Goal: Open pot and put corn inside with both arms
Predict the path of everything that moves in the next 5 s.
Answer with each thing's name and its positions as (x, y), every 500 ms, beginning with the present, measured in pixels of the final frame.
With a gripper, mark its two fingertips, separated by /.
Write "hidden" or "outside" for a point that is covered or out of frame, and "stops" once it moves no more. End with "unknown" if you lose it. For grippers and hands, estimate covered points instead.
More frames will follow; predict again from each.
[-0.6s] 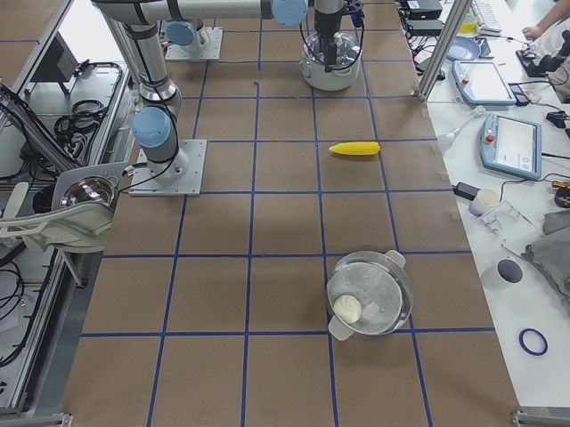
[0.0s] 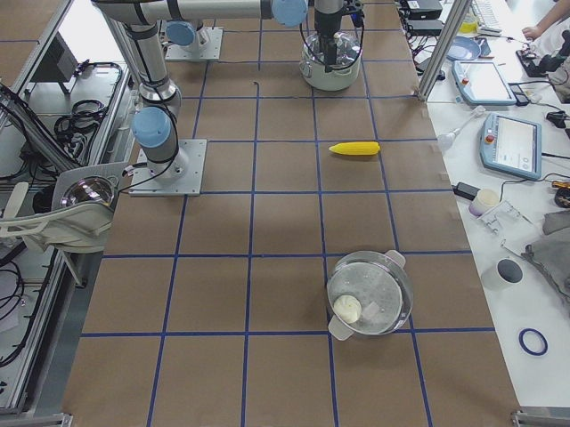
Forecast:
right gripper: (329, 72)/(329, 65) (329, 71)/(329, 64) (329, 70)/(329, 63) (329, 70)/(329, 63) (329, 70)/(329, 62) (329, 70)/(329, 63) (329, 71)/(329, 64) (333, 82)/(334, 74) (341, 99)/(342, 91) (354, 126)/(355, 118) (360, 144)/(361, 136)

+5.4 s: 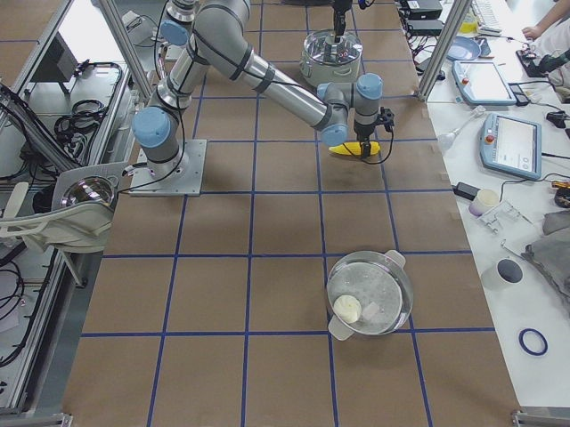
yellow corn cob: (355, 149) (356, 145) (358, 118) (355, 91) (346, 62) (337, 36) (335, 45) (334, 53) (333, 61) stops
glass pot lid: (332, 46) (337, 34) (333, 13) (328, 6) (320, 17) (313, 29) stops
left gripper: (338, 43)/(338, 37) (342, 31)/(342, 28) outside outside outside outside outside outside outside outside outside
right gripper: (365, 157)/(364, 149) (364, 152)/(364, 144) (365, 125)/(365, 117) (362, 97)/(362, 89) (352, 68)/(352, 61) (342, 42)/(342, 35) (342, 43)/(342, 36) (341, 44)/(341, 37) (342, 46)/(342, 38) (339, 47)/(339, 39) (331, 47)/(331, 40)

